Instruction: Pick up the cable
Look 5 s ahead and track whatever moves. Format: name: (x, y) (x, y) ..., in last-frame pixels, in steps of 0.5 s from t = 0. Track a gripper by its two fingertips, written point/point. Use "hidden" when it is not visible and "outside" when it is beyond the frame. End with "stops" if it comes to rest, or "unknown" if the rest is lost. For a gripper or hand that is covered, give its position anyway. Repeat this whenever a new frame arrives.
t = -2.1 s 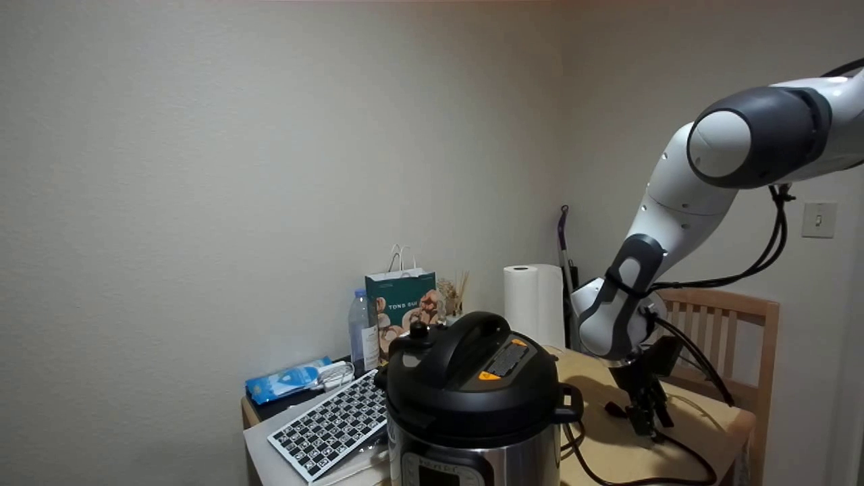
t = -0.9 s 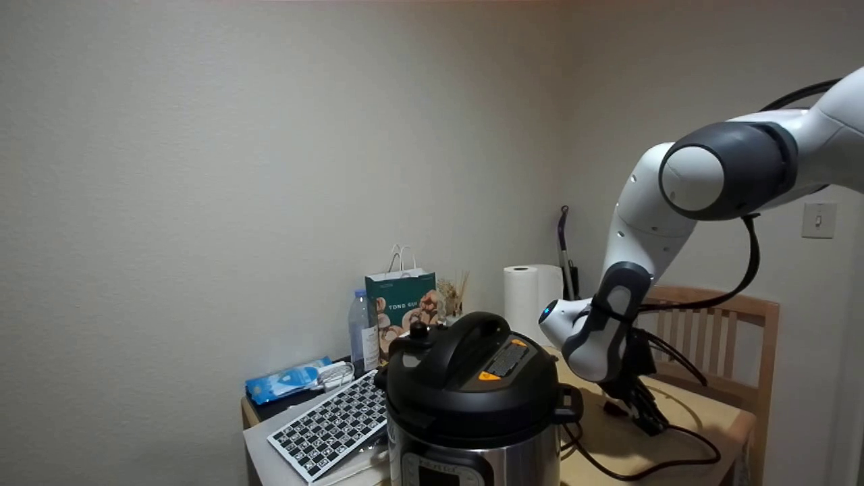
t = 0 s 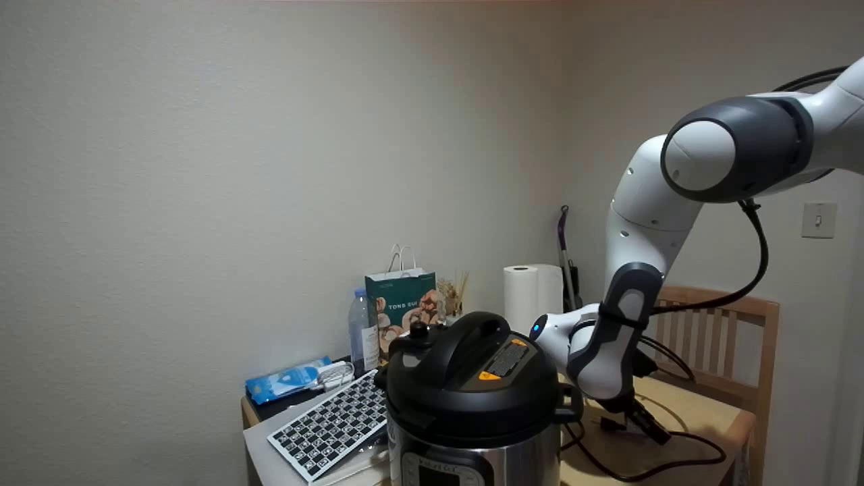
gripper: (661, 432)/(667, 439) (659, 435)/(666, 441) (658, 435)/(666, 441) (665, 439)/(674, 444) (669, 441)/(690, 451) (654, 429)/(689, 449) (669, 414)/(695, 436) (660, 407)/(686, 429) (616, 396)/(645, 420) (626, 426)/(647, 452) (627, 429)/(644, 455)

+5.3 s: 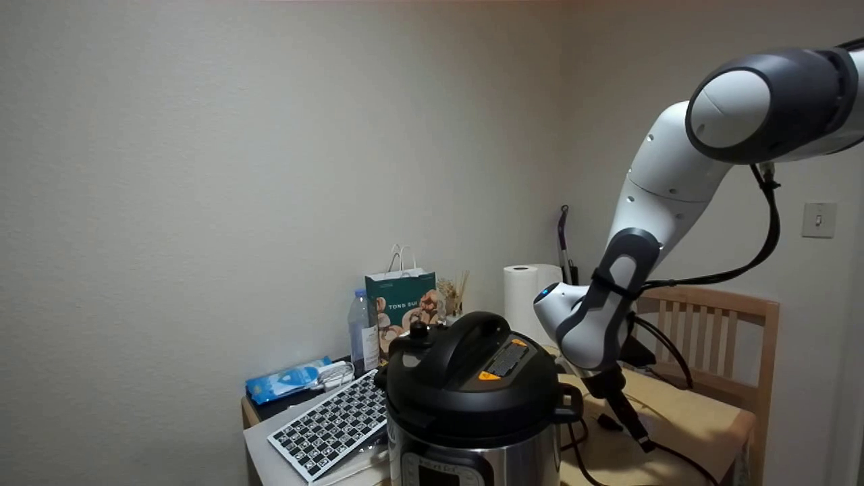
gripper: (632, 423)/(649, 449) (651, 417)/(668, 439) (653, 422)/(674, 437) (640, 427)/(662, 443) (634, 428)/(658, 444) (632, 426)/(659, 441) (629, 420)/(656, 437) (630, 380)/(651, 396) (643, 368)/(661, 382) (653, 376)/(666, 391) (677, 390)/(688, 406)

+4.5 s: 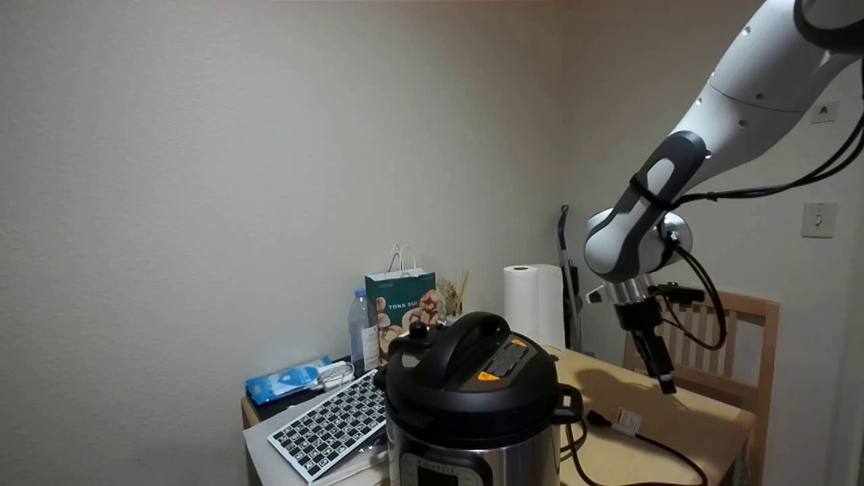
black power cable: (632, 454) (632, 454) (632, 454) (632, 454) (632, 454) (632, 454) (632, 454) (632, 454) (628, 454) (615, 455) (605, 456)
gripper: (656, 378)/(670, 393) (677, 390)/(688, 406) (665, 400)/(677, 418) (670, 409)/(683, 427) (660, 420)/(671, 437) (653, 430)/(664, 447) (647, 434)/(661, 450) (664, 445)/(687, 458) (663, 446)/(690, 460) (643, 445)/(670, 460) (597, 442)/(621, 461)

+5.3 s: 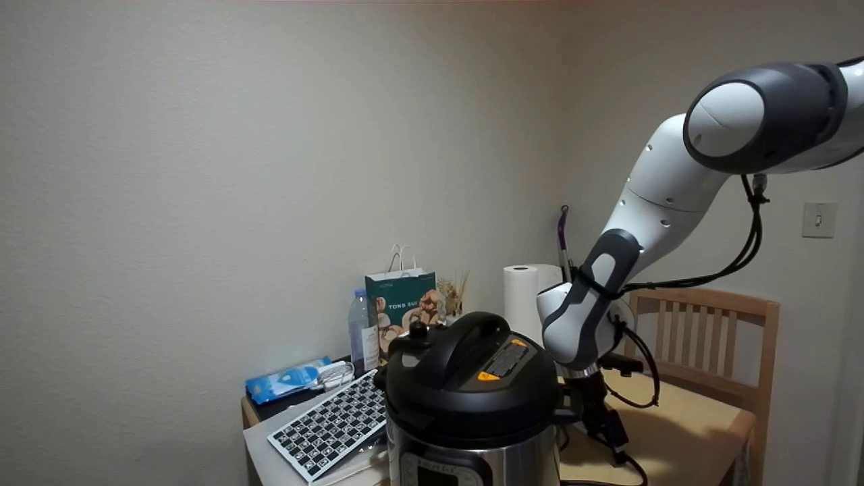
black power cable: (601, 456) (597, 460) (593, 463) (590, 466) (589, 467) (589, 467) (589, 467) (585, 467) (581, 469) stops
gripper: (597, 442)/(621, 462) (590, 453)/(619, 472) (597, 465)/(631, 482) outside outside (627, 457)/(671, 473) (621, 462)/(666, 477) (606, 478)/outside outside outside outside

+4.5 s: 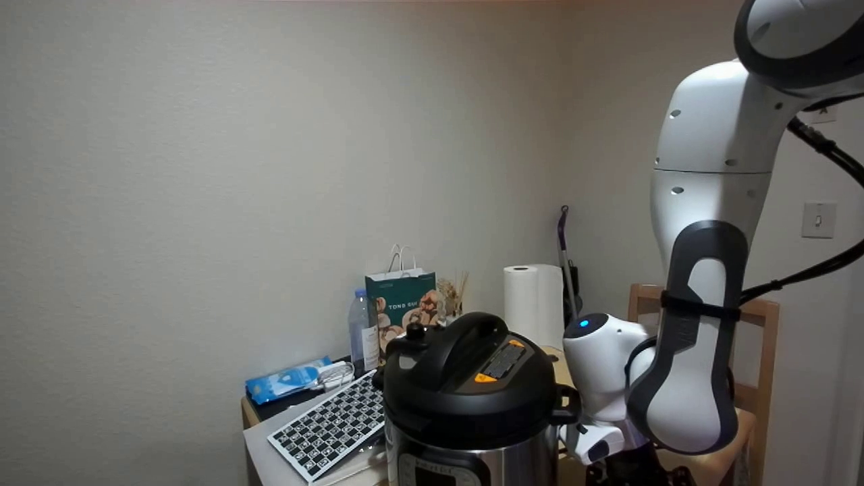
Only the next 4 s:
gripper: outside outside outside outside (570, 482)/outside (577, 476)/outside (635, 480)/outside (625, 438)/(695, 459) (601, 431)/(673, 458)

